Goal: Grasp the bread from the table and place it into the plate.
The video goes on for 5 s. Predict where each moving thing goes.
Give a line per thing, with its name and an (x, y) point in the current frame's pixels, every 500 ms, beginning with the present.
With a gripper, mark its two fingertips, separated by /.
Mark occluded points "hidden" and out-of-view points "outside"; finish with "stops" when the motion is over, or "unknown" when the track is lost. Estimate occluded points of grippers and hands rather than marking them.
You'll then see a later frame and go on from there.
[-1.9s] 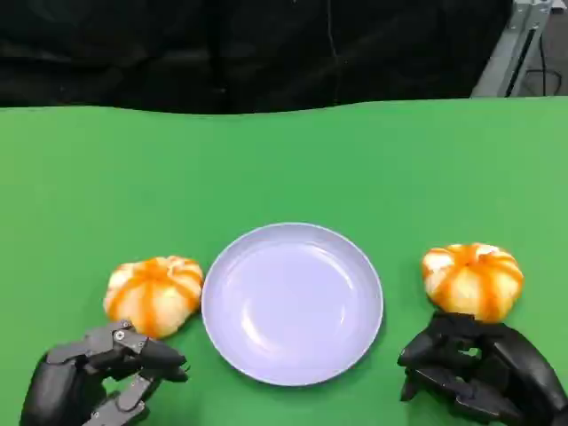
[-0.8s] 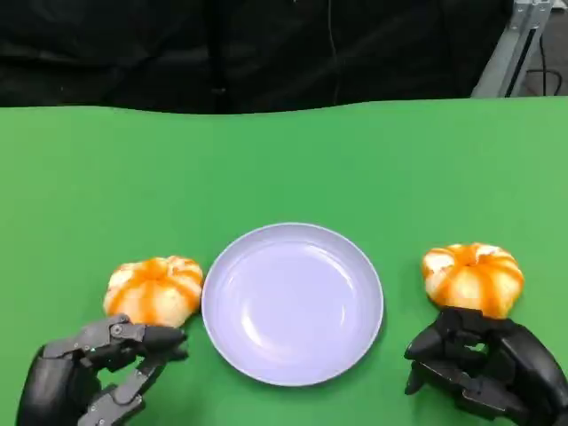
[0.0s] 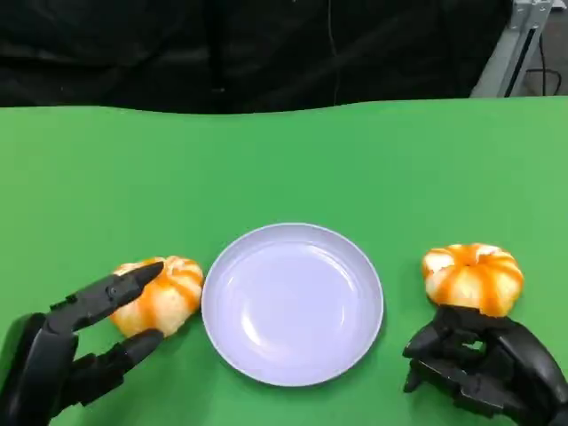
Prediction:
orange-striped bread bun: (154, 296) (154, 296) (154, 296) (154, 296) (155, 295) (157, 294) (158, 293) (157, 293) (156, 292) (152, 290) (147, 271)
left gripper: (162, 334)/(163, 264) (186, 347)/(191, 274) (189, 357)/(189, 270) (178, 348)/(173, 265) (174, 339)/(174, 262) (173, 337)/(180, 264) (173, 333)/(181, 267) (173, 329)/(180, 269) (173, 328)/(178, 274) (172, 325)/(172, 279) (167, 309)/(165, 264)
right gripper: (411, 362)/(404, 354) (411, 361)/(404, 353) (412, 360)/(405, 353) (415, 361)/(408, 353) (416, 363)/(409, 355) (417, 364)/(410, 356) (419, 363)/(412, 355) (422, 361)/(415, 354) stops

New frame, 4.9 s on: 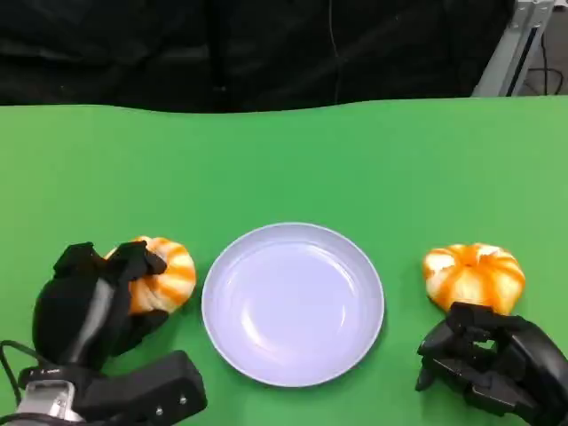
orange-striped bread bun: (147, 276) (145, 251) (186, 243) (239, 246) (280, 236) (315, 270) (312, 278) (308, 287) (302, 286) (296, 285) (296, 288)
left gripper: (168, 313)/(166, 268) (164, 294)/(163, 247) (201, 290)/(206, 243) (246, 296)/(257, 246) (280, 286)/(297, 237) (310, 313)/(333, 267) (309, 320)/(331, 275) (304, 328)/(327, 282) (296, 326)/(321, 277) (288, 325)/(315, 273) (288, 324)/(309, 266)

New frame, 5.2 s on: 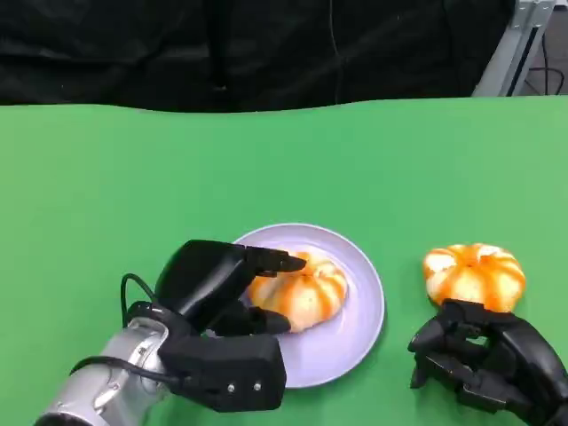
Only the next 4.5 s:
left gripper: (290, 325)/(306, 263) (288, 316)/(300, 240) (276, 308)/(283, 217) (236, 302)/(228, 204) (203, 297)/(180, 194) (175, 297)/(146, 202) (160, 307)/(138, 233) (163, 322)/(166, 285) (152, 334)/(162, 320) (154, 334)/(163, 325)

